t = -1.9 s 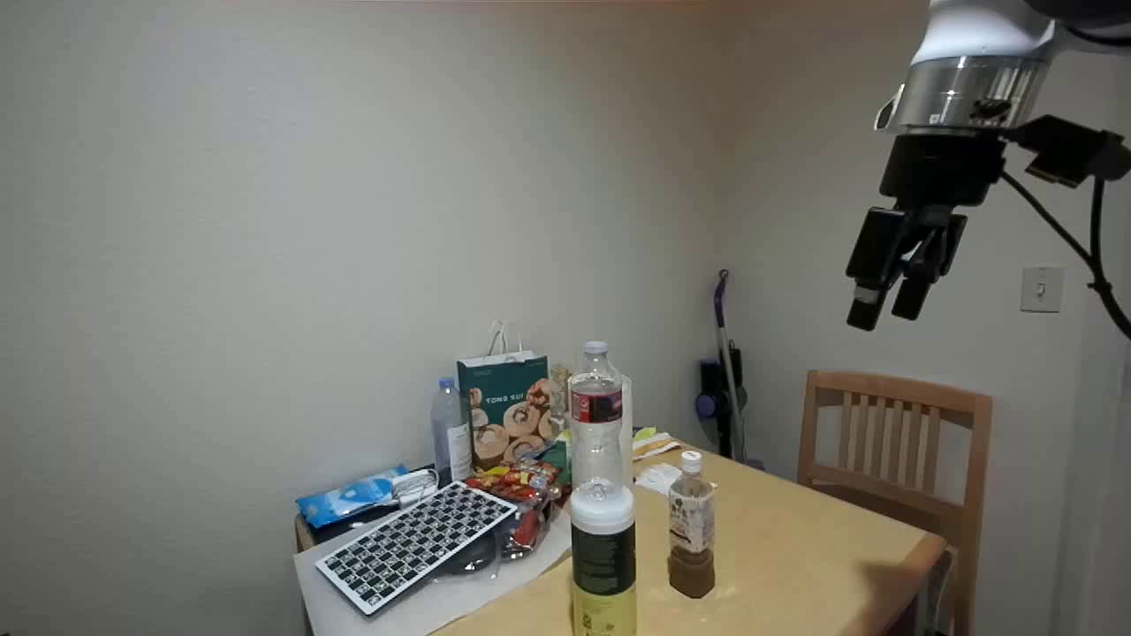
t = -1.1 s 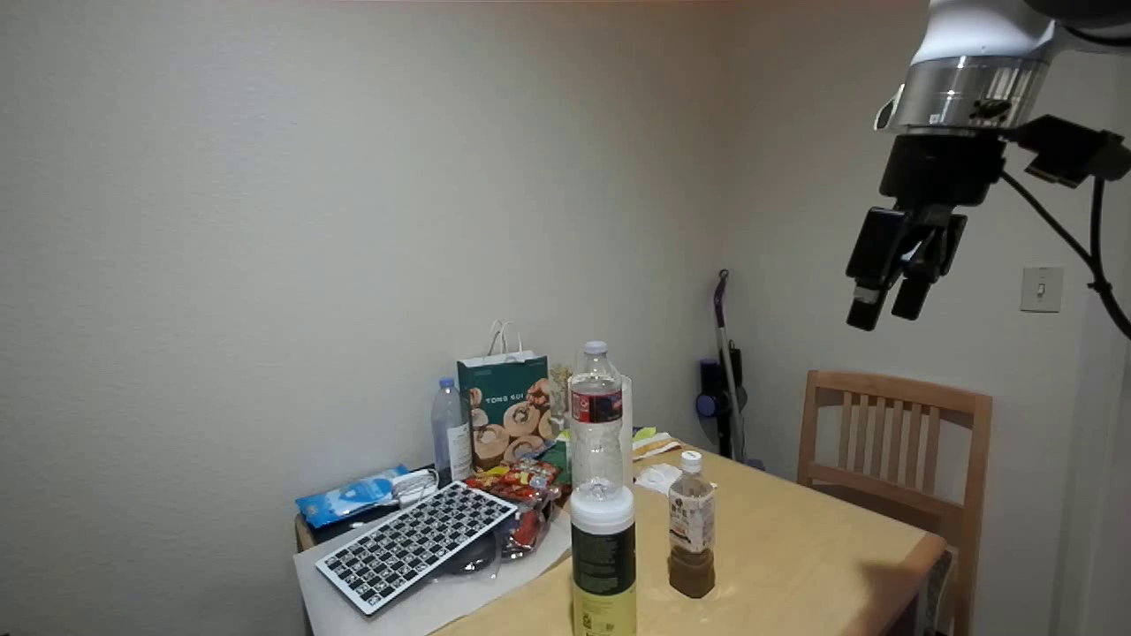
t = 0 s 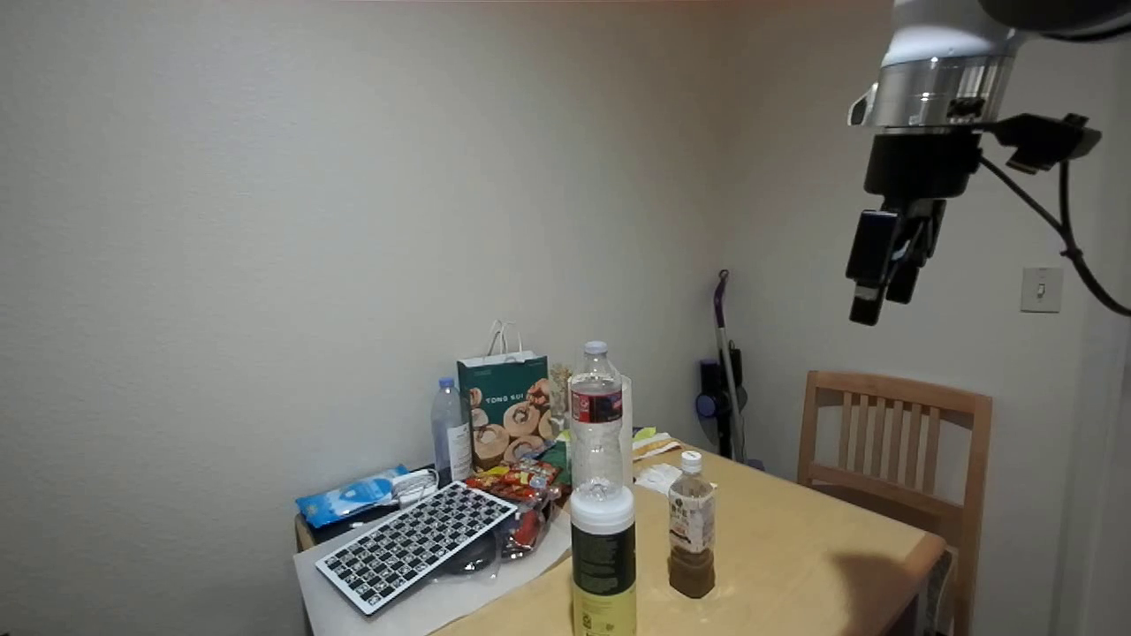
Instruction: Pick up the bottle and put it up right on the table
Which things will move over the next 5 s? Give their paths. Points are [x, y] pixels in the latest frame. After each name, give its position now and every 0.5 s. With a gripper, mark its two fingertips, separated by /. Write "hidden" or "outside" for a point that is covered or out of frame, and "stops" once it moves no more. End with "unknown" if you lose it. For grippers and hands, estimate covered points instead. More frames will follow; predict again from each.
gripper: [895, 301]/[862, 321] [834, 269]/[806, 294] [802, 277]/[770, 291] [728, 299]/[691, 308] [728, 295]/[690, 303] [666, 302]/[627, 311] [604, 317]/[563, 326] [605, 330]/[564, 340] [613, 336]/[572, 347] [616, 348]/[574, 359] [614, 350]/[572, 362]

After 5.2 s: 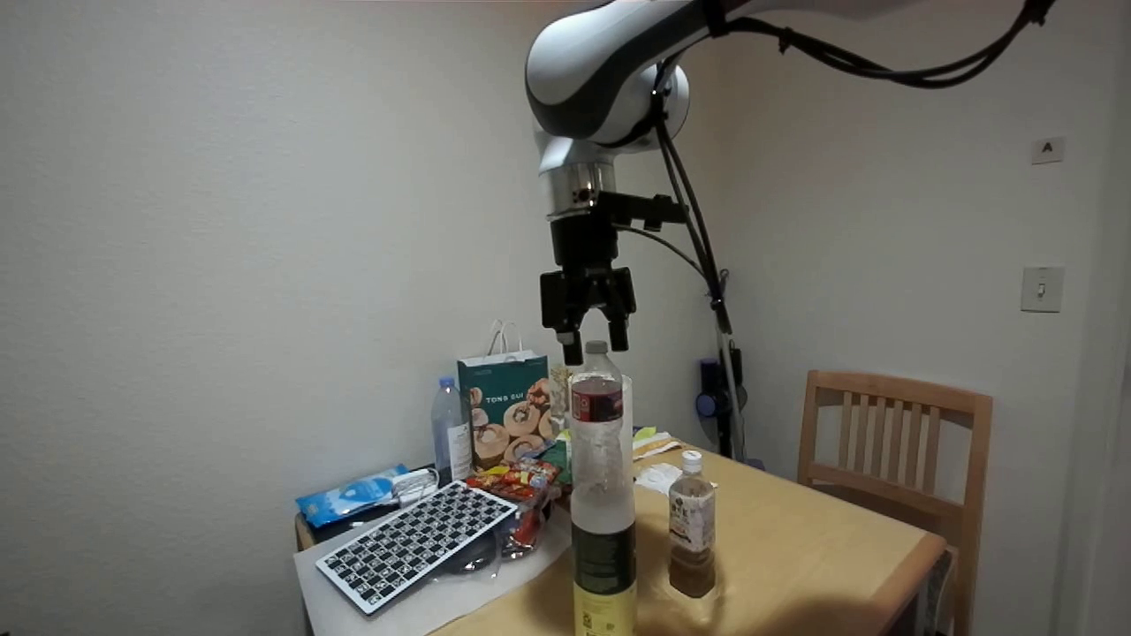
clear plastic bottle with red label: [597, 424] [587, 426] [532, 436] hidden hidden hidden hidden hidden hidden hidden hidden
gripper: [621, 352]/[578, 365] [616, 376]/[583, 388] [605, 375]/[583, 383] [596, 367]/[578, 373] [602, 360]/[568, 370] [591, 357]/[551, 368] [568, 368]/[534, 380] [548, 397]/[508, 413] [519, 502]/[466, 534] [523, 520]/[473, 559] [536, 620]/outside

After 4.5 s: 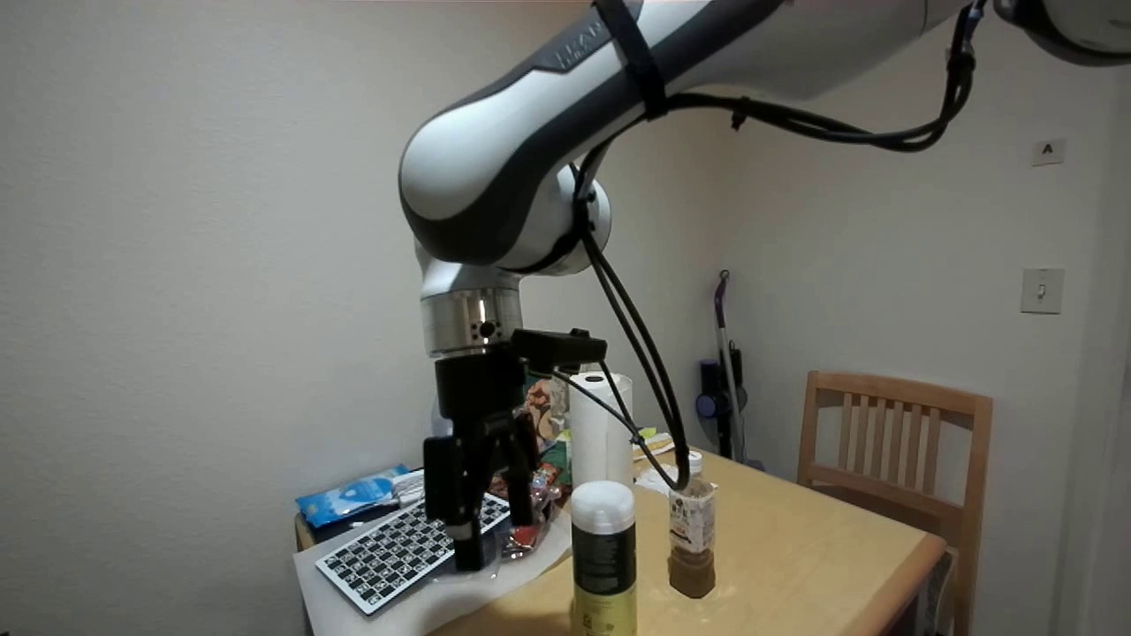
clear plastic bottle with red label: hidden hidden hidden hidden hidden hidden hidden hidden hidden [500, 613] [506, 567]
gripper: [523, 525]/[474, 566] [538, 622]/outside [549, 627]/outside [541, 634]/outside [528, 634]/outside outside outside outside outside outside [469, 534]/[455, 554]

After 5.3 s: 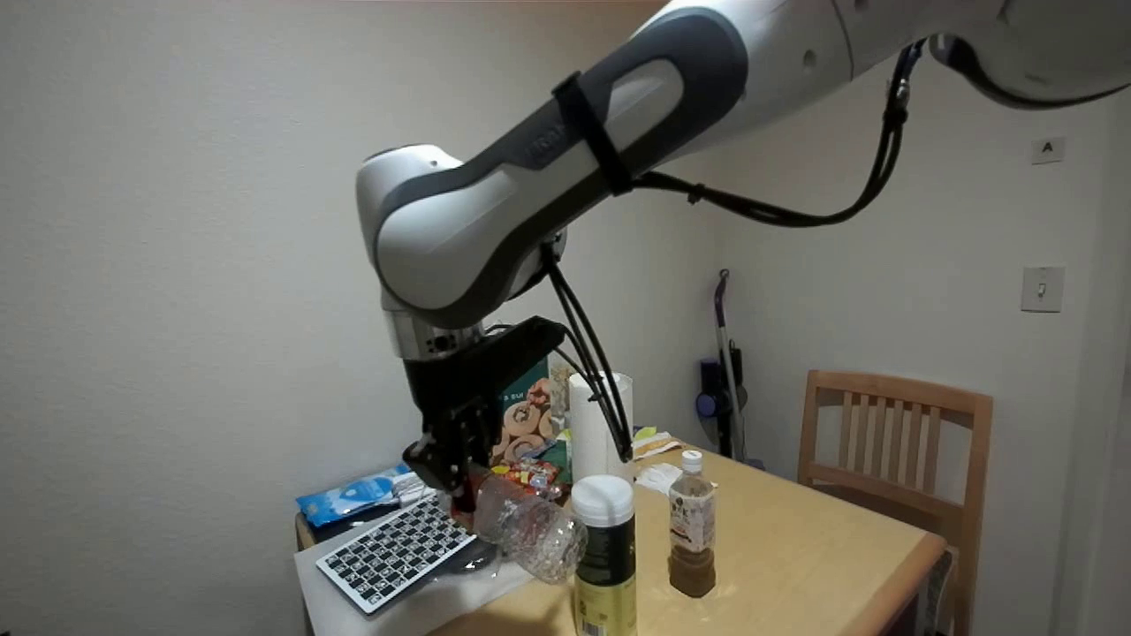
clear plastic bottle with red label: [512, 521] [567, 505] [574, 505] [647, 488] [699, 488] [751, 488] [769, 482] [770, 472] [765, 457] [756, 436] [743, 437]
gripper: [485, 489]/[468, 508] [547, 463]/[526, 479] [542, 465]/[521, 481] [633, 442]/[611, 456] [746, 447]/[720, 460] [752, 443]/[725, 455] [773, 426]/[747, 434] [777, 431]/[752, 435] [788, 409]/[764, 411] [777, 383]/[756, 382] [746, 416]/[727, 415]

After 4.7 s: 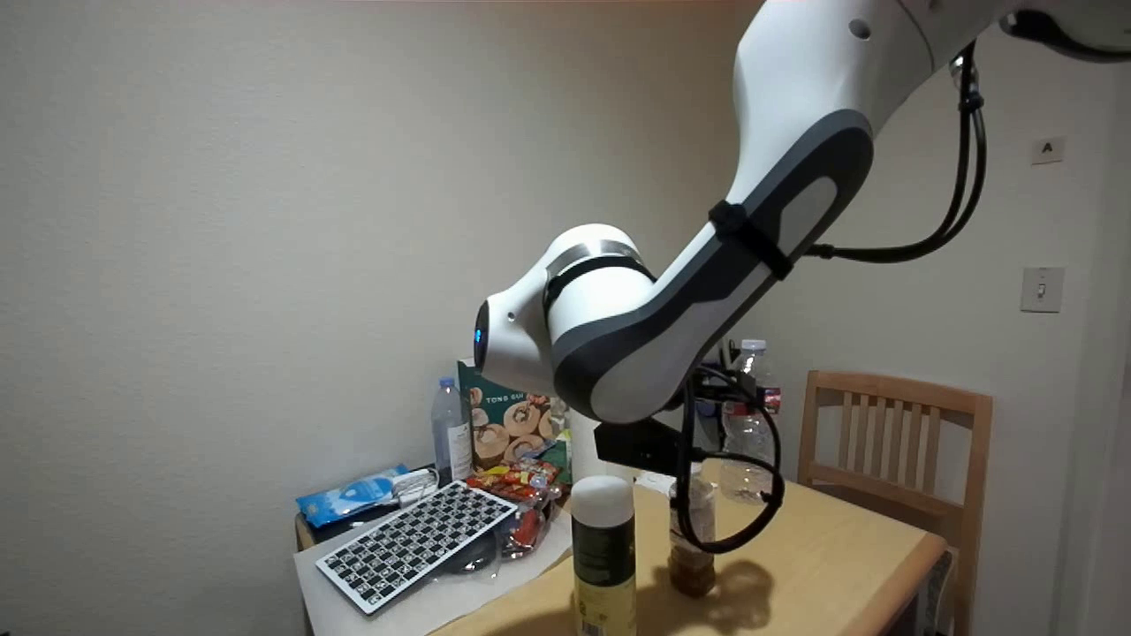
clear plastic bottle with red label: [751, 426] [736, 446] [721, 467] [708, 487] [702, 507] [695, 527] [681, 573] [672, 620] [679, 622] stops
gripper: [760, 395]/[740, 394] [741, 426]/[722, 425] [731, 445]/[711, 445] [715, 451]/[696, 451] [693, 453]/[673, 455] [691, 451]/[656, 455] [696, 448]/[643, 455] [693, 440]/[640, 447] [690, 438]/[637, 445] [683, 447]/[625, 450] [774, 479]/[711, 485]

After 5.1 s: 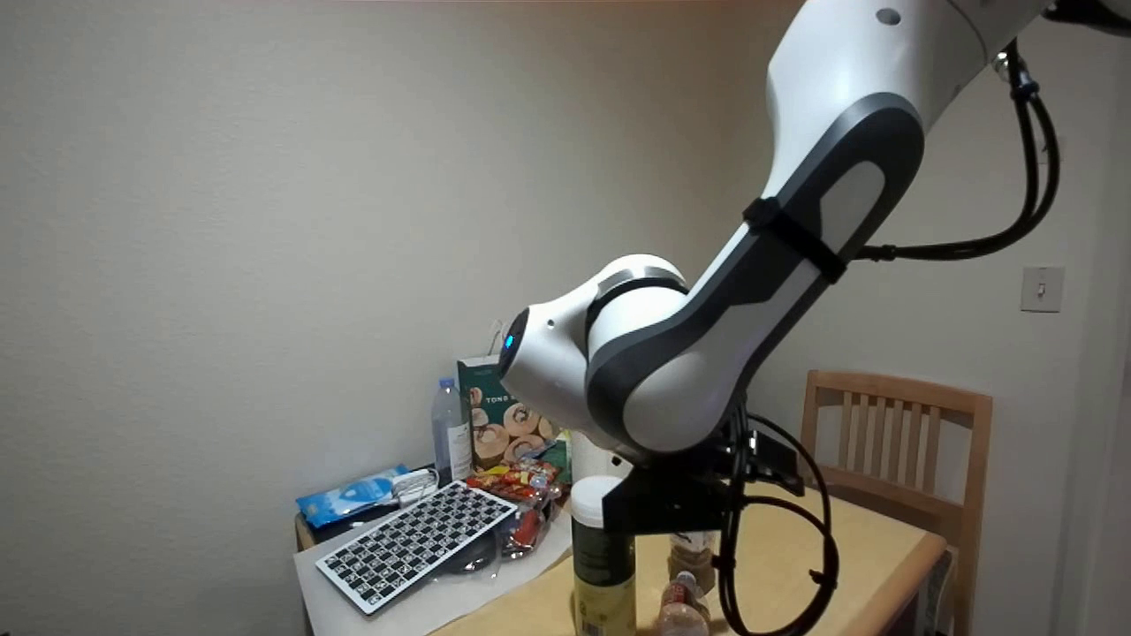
gripper: [795, 486]/[730, 493] [853, 498]/[787, 503] [797, 529]/[734, 534] [742, 540]/[679, 546] [731, 542]/[669, 554] [775, 535]/[702, 547] [898, 578]/[810, 582] [892, 582]/[807, 585] [856, 597]/[781, 594] [842, 601]/[770, 598] [778, 574]/[712, 574]

